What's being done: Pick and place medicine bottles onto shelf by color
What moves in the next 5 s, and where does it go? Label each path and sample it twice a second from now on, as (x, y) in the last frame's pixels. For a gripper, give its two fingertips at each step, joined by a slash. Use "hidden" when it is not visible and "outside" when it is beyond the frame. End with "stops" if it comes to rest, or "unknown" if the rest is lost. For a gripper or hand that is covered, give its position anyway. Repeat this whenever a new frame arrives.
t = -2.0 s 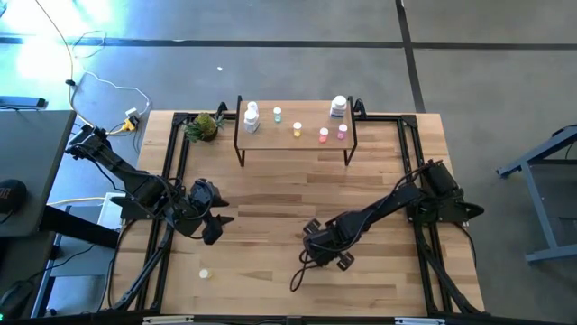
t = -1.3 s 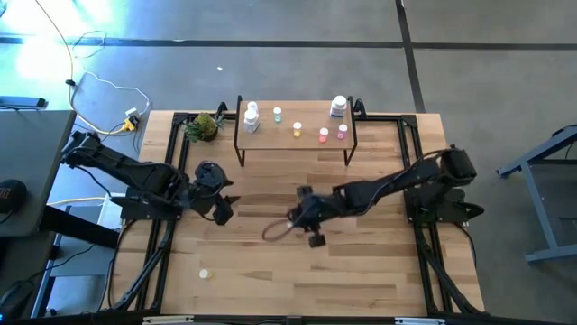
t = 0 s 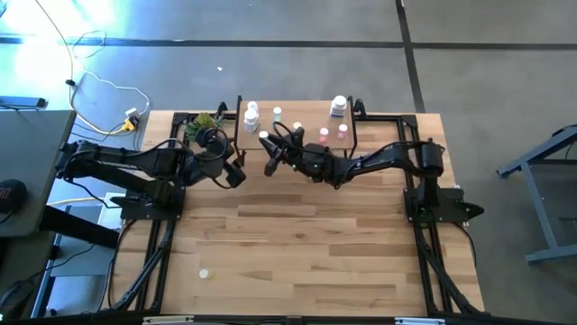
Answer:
robot's left gripper: (236, 140)/(246, 152) (236, 140)/(246, 152) (236, 140)/(246, 152) (236, 140)/(246, 153) (237, 141)/(246, 154) (237, 143)/(246, 156) (235, 167)/(243, 179) (225, 209)/(230, 222) (201, 252)/(202, 267) (191, 267)/(193, 282) (200, 269)/(203, 284)
robot's right gripper: (260, 138)/(263, 135) (261, 139)/(264, 136) (263, 134)/(266, 131) (263, 134)/(269, 129) (262, 134)/(268, 128) (262, 128)/(268, 122) (262, 135)/(269, 127) (265, 170)/(269, 160) (264, 186)/(268, 175) (265, 193)/(268, 183) (265, 193)/(268, 183)

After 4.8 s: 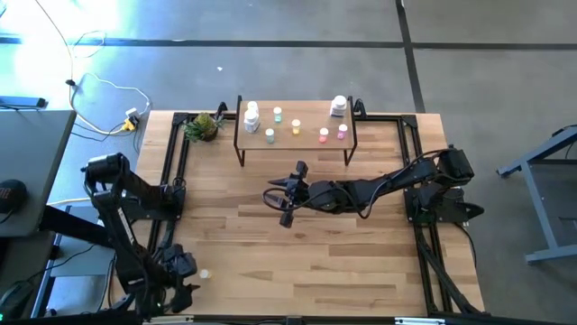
yellow bottle with white cap: (206, 274) (206, 274) (206, 274) (206, 274) (208, 272) (224, 260) (248, 233) (262, 209) (270, 189) (273, 185) (276, 183)
robot's left gripper: (197, 271)/(200, 286) (203, 267)/(208, 282) (205, 267)/(210, 278) (211, 269)/(213, 275) (212, 274)/(214, 279) (232, 264)/(233, 270) (258, 235)/(258, 241) (270, 208)/(270, 214) (280, 192)/(280, 198) (283, 185)/(282, 191) (285, 184)/(284, 190)
robot's right gripper: (265, 193)/(268, 183) (265, 193)/(268, 183) (265, 193)/(268, 183) (265, 194)/(268, 183) (264, 203)/(266, 192) (265, 224)/(265, 214) (265, 225)/(264, 216) (273, 208)/(271, 198) (282, 193)/(282, 186) (283, 189)/(283, 189) (283, 188)/(283, 188)

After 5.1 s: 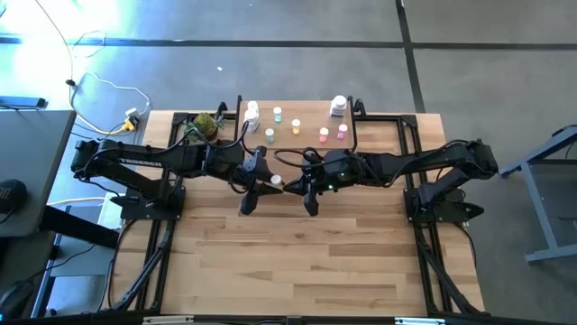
yellow bottle with white cap: (277, 183) (278, 176) (279, 169) (280, 162) (280, 157) (280, 152) (280, 150) (282, 141) (295, 105) (303, 84) (302, 91)
robot's left gripper: (285, 183)/(284, 189) (286, 178)/(285, 184) (285, 170)/(285, 176) (284, 161)/(285, 166) (283, 151)/(284, 156) (286, 150)/(286, 156) (286, 151)/(286, 157) (283, 141)/(286, 153) (278, 127)/(284, 140) (276, 121)/(282, 134) (274, 117)/(281, 129)
robot's right gripper: (283, 189)/(283, 189) (286, 183)/(286, 183) (288, 168)/(290, 161) (280, 156)/(283, 143) (276, 153)/(279, 142) (276, 150)/(278, 142) (276, 149)/(278, 143) (278, 140)/(280, 134) (289, 106)/(292, 101) (304, 67)/(308, 62) (296, 92)/(298, 87)

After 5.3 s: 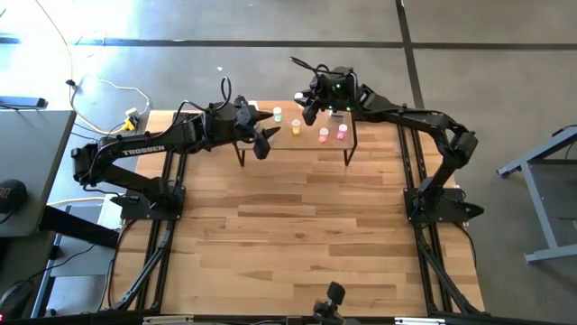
robot's left gripper: (273, 115)/(280, 127) (273, 115)/(280, 127) (273, 115)/(280, 127) (273, 115)/(280, 127) (273, 115)/(280, 127) (273, 115)/(280, 127) (267, 117)/(273, 130) (248, 140)/(252, 153) (239, 160)/(239, 173) (237, 169)/(237, 181) (237, 171)/(238, 182)
robot's right gripper: (295, 99)/(297, 95) (289, 98)/(292, 94) (285, 100)/(288, 97) (285, 105)/(288, 101) (286, 105)/(290, 100) (286, 105)/(291, 99) (289, 95)/(295, 89) (289, 97)/(293, 90) (299, 101)/(303, 92) (353, 102)/(357, 92) (364, 143)/(368, 135)

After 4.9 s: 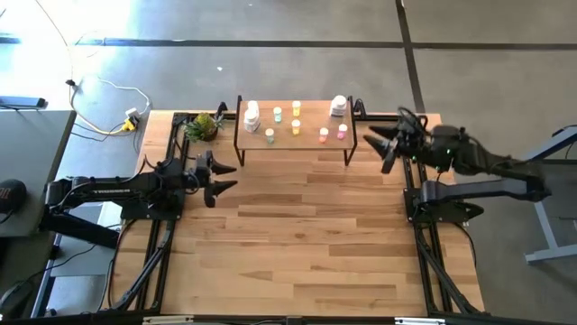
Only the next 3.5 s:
robot's right gripper: (364, 134)/(368, 126) (364, 167)/(366, 159) (362, 176)/(364, 169) stops

